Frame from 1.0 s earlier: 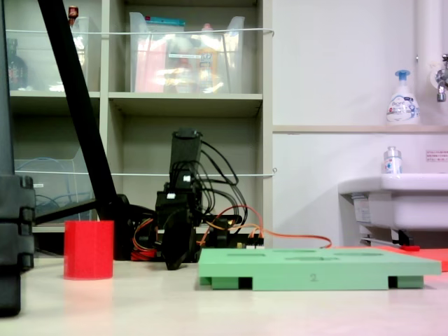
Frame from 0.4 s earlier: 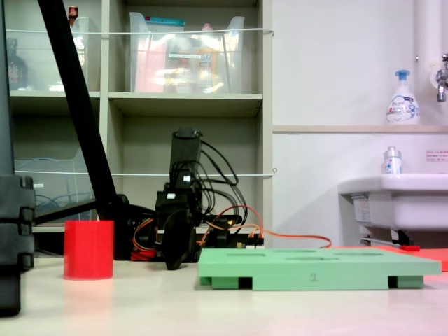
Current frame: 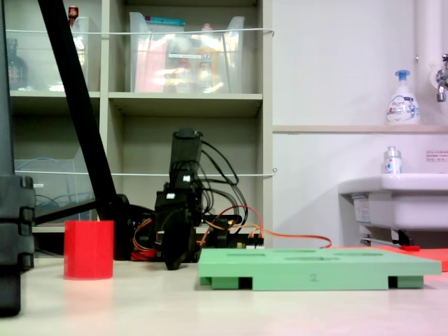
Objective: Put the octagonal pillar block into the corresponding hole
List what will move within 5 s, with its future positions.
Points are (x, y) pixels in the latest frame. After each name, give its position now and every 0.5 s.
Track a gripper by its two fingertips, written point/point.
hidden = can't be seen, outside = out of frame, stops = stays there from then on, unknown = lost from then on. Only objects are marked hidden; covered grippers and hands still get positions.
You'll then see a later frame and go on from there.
red octagonal pillar block: (89, 250) (89, 250) (89, 250) (89, 250) (89, 250) (89, 250) (89, 250) (101, 230) (113, 210) (211, 183) (270, 202)
gripper: (180, 301)/(180, 281) (159, 297)/(173, 283) (158, 236)/(172, 229) (147, 202)/(163, 196) (132, 209)/(137, 209) (132, 221)/(135, 235) (131, 234)/(131, 247) (130, 234)/(128, 245) (143, 204)/(148, 208) (182, 185)/(223, 180) (224, 200)/(270, 199)

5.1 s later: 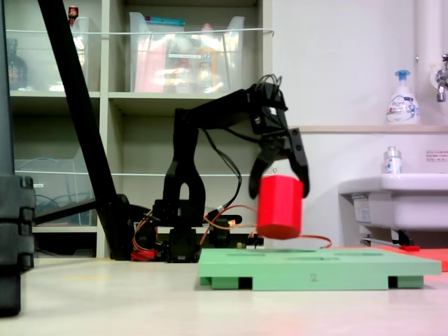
red octagonal pillar block: (280, 207) (321, 209) (347, 218) (355, 228) (356, 230) (357, 232) (358, 242) (359, 249) stops
gripper: (234, 204)/(280, 202) (287, 213)/(333, 208) (298, 221)/(342, 217) (306, 233)/(350, 228) (307, 237)/(351, 232) (306, 242)/(352, 237) (309, 247)/(356, 241) (281, 192)/(351, 175) (190, 117)/(213, 75) (170, 250)/(176, 217) (185, 300)/(184, 276)

